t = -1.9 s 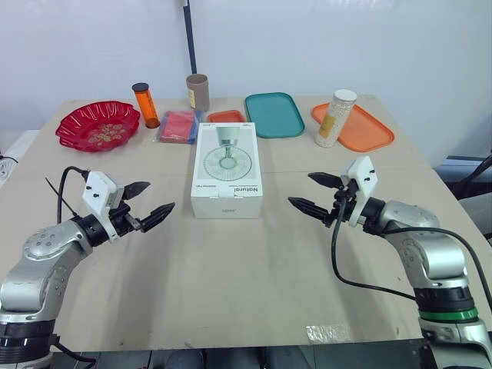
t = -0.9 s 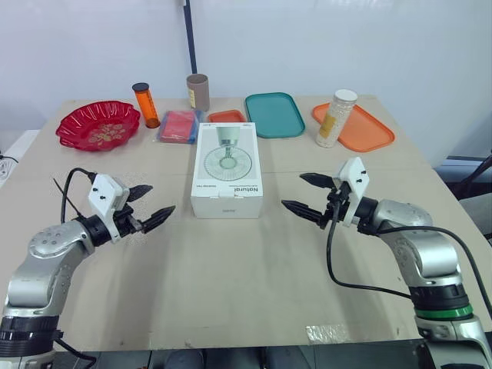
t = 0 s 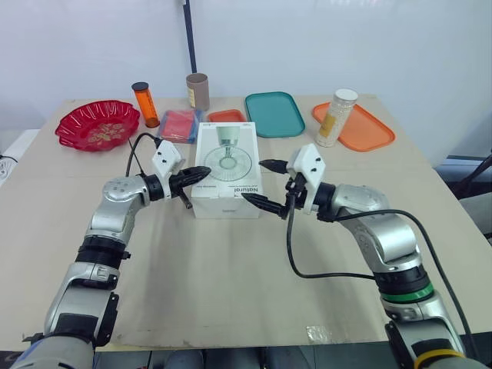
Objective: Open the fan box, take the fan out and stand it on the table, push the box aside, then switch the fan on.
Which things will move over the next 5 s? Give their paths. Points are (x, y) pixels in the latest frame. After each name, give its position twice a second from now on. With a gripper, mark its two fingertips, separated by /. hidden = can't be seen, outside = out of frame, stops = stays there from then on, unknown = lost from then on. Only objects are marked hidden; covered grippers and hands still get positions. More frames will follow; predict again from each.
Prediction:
left gripper: (210, 168)/(211, 171) (209, 169)/(211, 172) (210, 171)/(211, 173) (212, 173)/(213, 176) (213, 174)/(214, 177) (213, 175)/(215, 178) stops
right gripper: (258, 162)/(241, 194) (242, 168)/(228, 199) (238, 168)/(223, 198) (244, 163)/(228, 191) (245, 166)/(229, 193) (244, 170)/(228, 196) (244, 171)/(228, 195) (263, 148)/(240, 165) (258, 171)/(241, 195) (256, 202)/(244, 229) (256, 210)/(245, 238)

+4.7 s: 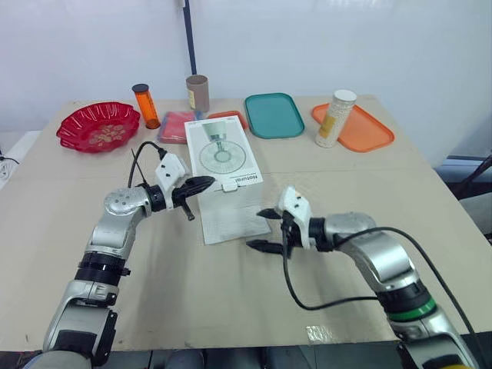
left gripper: (214, 178)/(215, 181) (212, 178)/(214, 181) (210, 179)/(212, 182) (209, 180)/(211, 183) (209, 180)/(211, 183) (210, 180)/(211, 183) (209, 180)/(210, 183) (206, 182)/(208, 185) (193, 189)/(195, 192) (187, 192)/(188, 195) (200, 185)/(201, 188)
right gripper: (256, 214)/(246, 243) (256, 208)/(244, 235) (255, 202)/(242, 227) (257, 198)/(241, 222) (260, 200)/(245, 223) (258, 199)/(243, 221) (259, 197)/(242, 220) (258, 197)/(236, 224) (249, 191)/(231, 219) (239, 178)/(226, 202) (237, 171)/(222, 191)

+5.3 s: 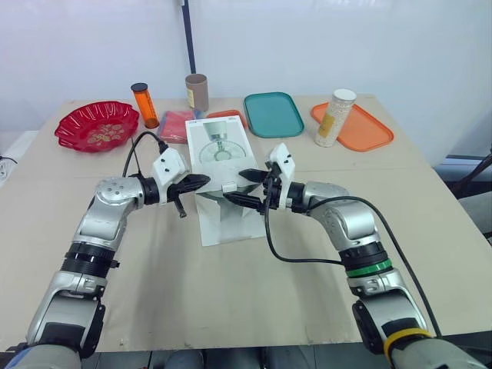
left gripper: (209, 177)/(211, 180) (210, 177)/(211, 180) (208, 178)/(210, 181) (208, 178)/(210, 181) (208, 179)/(210, 181) (209, 179)/(211, 182) (208, 180)/(209, 183) (203, 180)/(205, 183) (199, 181)/(201, 184) stops
right gripper: (238, 173)/(223, 194) (232, 181)/(230, 185) (243, 188)/(242, 191) (256, 195)/(255, 198) (244, 195)/(243, 198) (259, 200)/(258, 203) (269, 191)/(268, 194) (263, 193)/(263, 196) (258, 194)/(257, 197) (255, 191)/(254, 194) (256, 186)/(254, 189)

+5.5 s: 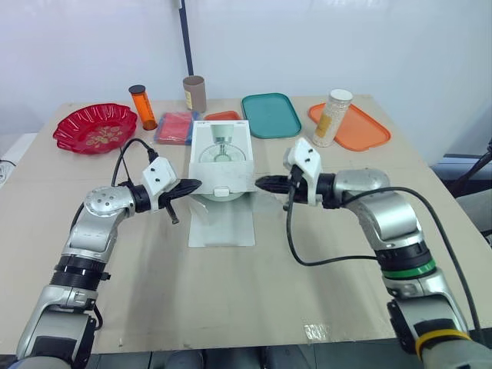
left gripper: (201, 181)/(202, 184) (197, 183)/(199, 186) (210, 193)/(212, 196) (207, 203)/(208, 206) (208, 185)/(208, 188) (194, 190)/(194, 193) (175, 203)/(176, 206) (176, 200)/(177, 203) (177, 200)/(179, 202) (181, 200)/(183, 202) (183, 198)/(184, 201)
right gripper: (256, 181)/(254, 184) (247, 174)/(246, 177) (242, 172)/(242, 175) (241, 173)/(240, 176) stops

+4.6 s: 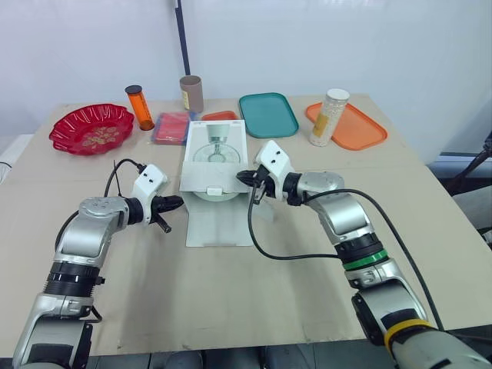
left gripper: (182, 199)/(184, 202) (183, 197)/(184, 200) (192, 198)/(194, 201) (202, 199)/(205, 202) (210, 204)/(216, 207) (211, 219)/(227, 220) (217, 215)/(220, 216) (217, 217)/(220, 218) (219, 220)/(221, 221) (218, 213)/(221, 215) (222, 206)/(224, 208)
right gripper: (237, 174)/(236, 177) (237, 174)/(237, 177) (236, 175)/(235, 178) (234, 176)/(233, 179) (232, 177)/(231, 180) (231, 179)/(231, 182) (233, 180)/(232, 183) (232, 180)/(231, 184) (230, 181)/(229, 184) (229, 178)/(228, 181) (231, 175)/(230, 178)

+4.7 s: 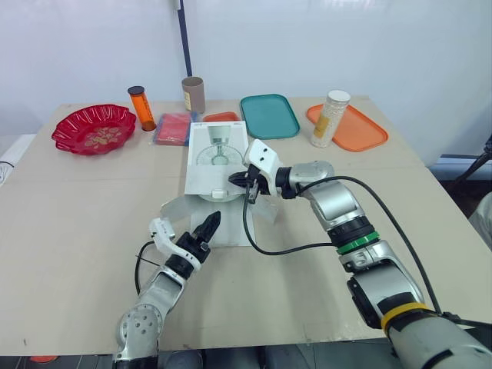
left gripper: (218, 211)/(221, 213) (224, 203)/(226, 206) (229, 196)/(231, 199) (224, 197)/(225, 200) (226, 198)/(228, 201) (230, 196)/(232, 199) (235, 192)/(236, 195) (238, 189)/(240, 192) (240, 187)/(242, 190) stops
right gripper: (229, 178)/(228, 181) (232, 174)/(231, 177) (234, 171)/(234, 174) (234, 171)/(234, 174) (235, 171)/(234, 174) (236, 172)/(235, 175) (236, 173)/(236, 176) stops

